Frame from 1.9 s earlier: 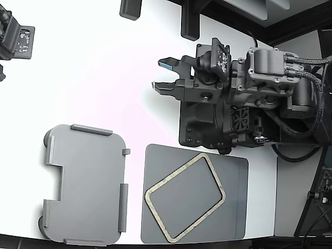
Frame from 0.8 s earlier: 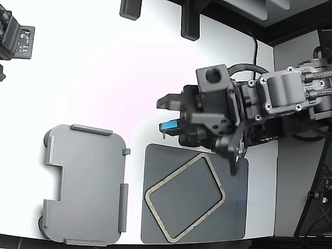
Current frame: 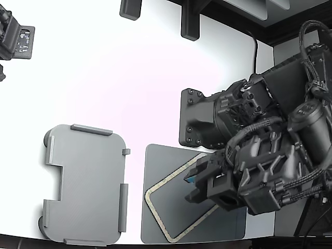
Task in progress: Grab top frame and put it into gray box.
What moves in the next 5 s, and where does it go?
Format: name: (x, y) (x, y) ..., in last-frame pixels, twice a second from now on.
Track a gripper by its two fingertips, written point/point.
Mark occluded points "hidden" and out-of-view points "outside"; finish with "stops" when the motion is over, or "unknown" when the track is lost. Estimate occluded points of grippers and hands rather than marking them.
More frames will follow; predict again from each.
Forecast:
black gripper: (186, 198)/(185, 179) (193, 209)/(190, 188) (202, 218)/(196, 198) (205, 220)/(199, 201) (208, 222)/(203, 205) (212, 223)/(206, 209) (214, 223)/(208, 208) (211, 219)/(206, 206) (210, 217)/(206, 206) (210, 214)/(207, 208) (214, 218)/(212, 214)

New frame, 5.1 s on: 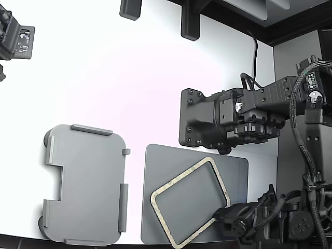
beige rectangular frame: (191, 201) (201, 204) (178, 217) (136, 227) (94, 213) (77, 187) (92, 192) (90, 186) stops
black gripper: (215, 219)/(213, 215) (214, 240)/(212, 236) (164, 234)/(164, 229) (131, 203)/(130, 194) (102, 170)/(106, 162) (110, 172)/(114, 167) (121, 176)/(125, 172) (118, 171)/(121, 168) stops

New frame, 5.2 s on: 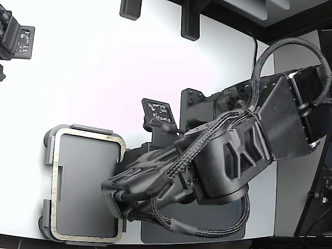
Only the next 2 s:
black gripper: (115, 171)/(118, 167) (114, 171)/(119, 166) (108, 167)/(117, 158) (100, 138)/(113, 125) (126, 94)/(135, 75)

